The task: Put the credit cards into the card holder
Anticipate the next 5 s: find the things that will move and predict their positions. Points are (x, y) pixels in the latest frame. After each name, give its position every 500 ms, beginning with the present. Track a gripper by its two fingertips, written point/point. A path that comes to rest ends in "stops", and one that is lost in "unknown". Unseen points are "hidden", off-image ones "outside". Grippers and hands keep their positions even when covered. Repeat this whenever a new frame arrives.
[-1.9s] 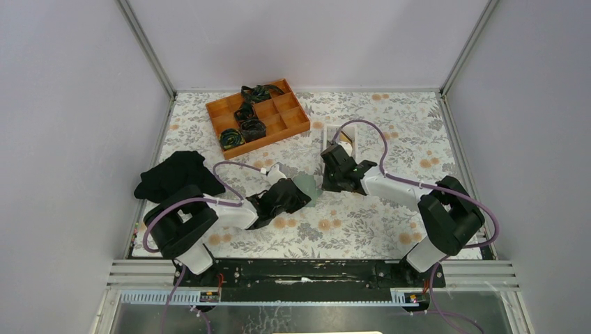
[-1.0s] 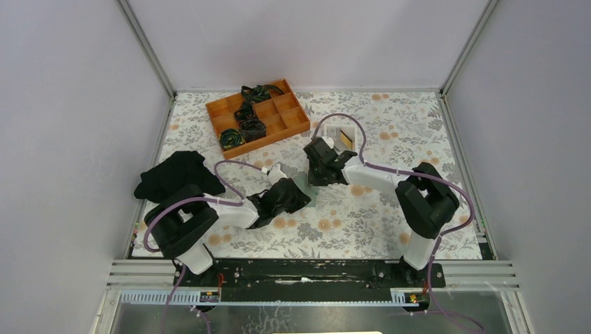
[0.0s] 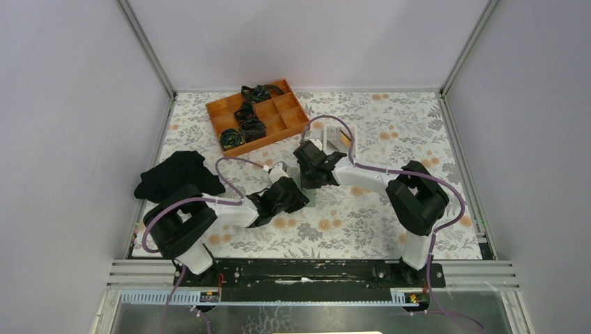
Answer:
robot's left gripper: (307, 199)/(307, 199) (307, 198)/(307, 198) (307, 198)/(307, 198) (307, 198)/(307, 198) (305, 197)/(305, 197) (294, 201)/(294, 201) (297, 191)/(298, 190) (302, 193)/(303, 192) (302, 193)/(302, 193) (302, 192)/(302, 192) (285, 190)/(285, 190)
robot's right gripper: (305, 186)/(305, 186) (304, 187)/(304, 187) (304, 188)/(304, 188) (304, 189)/(304, 189) (306, 187)/(306, 187) (309, 186)/(309, 186) (308, 186)/(308, 186) (308, 186)/(308, 186) (306, 182)/(311, 181) (314, 177)/(321, 177) (321, 179)/(327, 179)

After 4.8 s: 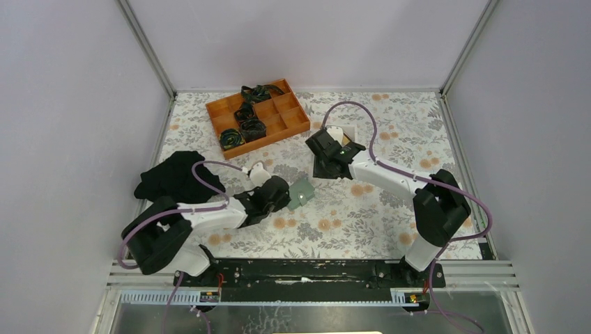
robot's left gripper: (288, 195)/(288, 195) (283, 181)/(284, 181) (275, 187)/(275, 187) (278, 195)/(278, 195) (282, 205)/(282, 205) (285, 206)/(285, 206) (283, 201)/(283, 201) (285, 202)/(285, 202) (289, 200)/(289, 200) stops
robot's right gripper: (318, 173)/(325, 173) (320, 186)/(323, 187) (316, 198)/(317, 198) (311, 198)/(311, 198) (307, 191)/(307, 191) (304, 187)/(304, 187) (309, 182)/(315, 182) (312, 181)/(318, 181) (308, 178)/(317, 177) (304, 183)/(312, 181) (299, 188)/(306, 185)

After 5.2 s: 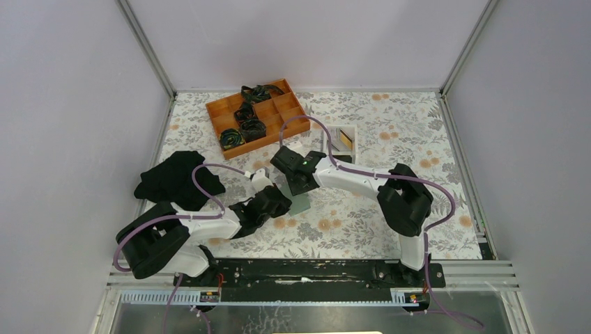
robot's right gripper: (298, 190)/(305, 188) (300, 191)/(304, 190) (302, 190)/(302, 190) (298, 193)/(298, 193) (296, 196)/(296, 196) (294, 195)/(294, 195) (293, 194)/(293, 194) (293, 194)/(293, 194) (284, 189)/(289, 188) (290, 180)/(299, 177) (295, 184)/(303, 180)

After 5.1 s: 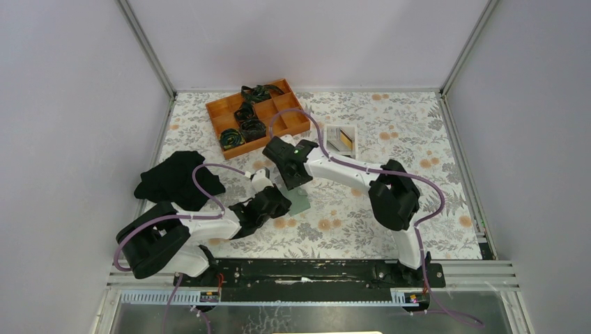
robot's right gripper: (295, 186)/(303, 181) (297, 191)/(305, 187) (301, 191)/(305, 189) (302, 192)/(304, 191) (301, 193)/(304, 192) (301, 194)/(305, 192) (301, 193)/(304, 191) (301, 192)/(302, 191) (300, 191)/(300, 191) (298, 191)/(298, 191) (296, 194)/(296, 194)

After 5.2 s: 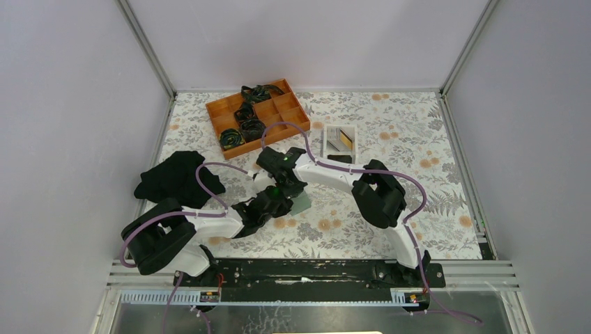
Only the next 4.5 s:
robot's left gripper: (292, 201)/(292, 201) (292, 201)/(292, 201) (293, 201)/(293, 201) (293, 200)/(293, 200) (293, 200)/(293, 200) (293, 199)/(293, 199) (288, 194)/(291, 194) (270, 183)/(290, 177) (248, 168)/(273, 162) (236, 169)/(261, 162)
robot's right gripper: (296, 195)/(296, 195) (297, 194)/(297, 194) (297, 193)/(297, 193) (297, 193)/(297, 193) (297, 192)/(297, 192) (292, 194)/(297, 192) (293, 189)/(307, 183) (314, 175)/(335, 168) (353, 164)/(381, 163) (365, 162)/(393, 164)

